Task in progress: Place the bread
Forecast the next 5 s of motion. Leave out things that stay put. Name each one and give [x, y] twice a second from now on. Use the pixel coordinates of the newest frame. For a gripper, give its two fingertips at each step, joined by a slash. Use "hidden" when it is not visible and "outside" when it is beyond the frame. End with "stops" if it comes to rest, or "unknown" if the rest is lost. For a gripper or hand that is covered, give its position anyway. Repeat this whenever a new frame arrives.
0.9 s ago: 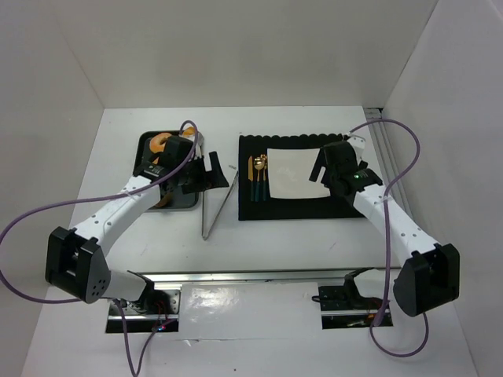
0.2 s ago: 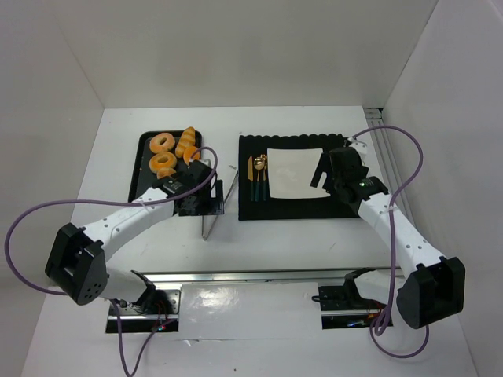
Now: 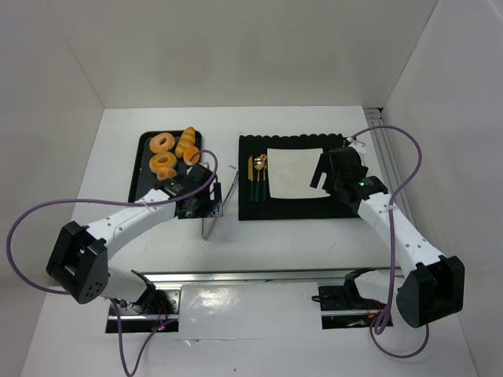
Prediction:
metal tongs: [214, 200] [214, 200] [214, 199] [216, 193] [213, 164] [177, 158] [150, 155] [145, 152] [147, 152] stops
robot's left gripper: [194, 216]/[218, 214] [196, 226]/[219, 225] [203, 218]/[224, 217] [217, 209]/[224, 209] [210, 181]/[216, 181] [167, 167]/[174, 164] [146, 166]/[155, 161] [142, 160]/[151, 154] [145, 161]/[154, 154] stops
robot's right gripper: [317, 180]/[343, 189] [314, 181]/[341, 188] [313, 181]/[340, 188] [313, 181]/[340, 188] [312, 181]/[338, 188] [312, 181]/[338, 188] [312, 181]/[338, 188] [310, 183]/[336, 190] stops

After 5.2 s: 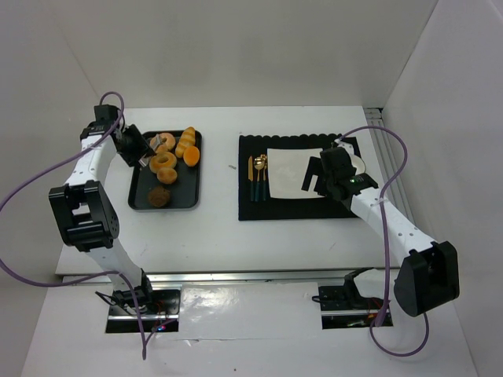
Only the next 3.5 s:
sugared ring-shaped bread: [163, 142] [162, 141] [166, 121] [269, 144] [304, 171] stops
metal tongs: [151, 150] [149, 150] [149, 136] [240, 152] [277, 167] [261, 165] [214, 181] [211, 197]
robot's left gripper: [145, 161]/[154, 154] [143, 160]/[150, 155] [141, 148]/[148, 142] [239, 159]/[246, 158] [268, 178]/[279, 178] [249, 157]/[260, 157] [202, 182]/[212, 182] [201, 202]/[224, 201]
robot's right gripper: [306, 185]/[332, 191] [306, 185]/[332, 192] [304, 186]/[330, 192] [320, 162]/[348, 173] [330, 158]/[358, 170] [328, 161]/[356, 171] [323, 165]/[351, 174] [314, 176]/[340, 184]

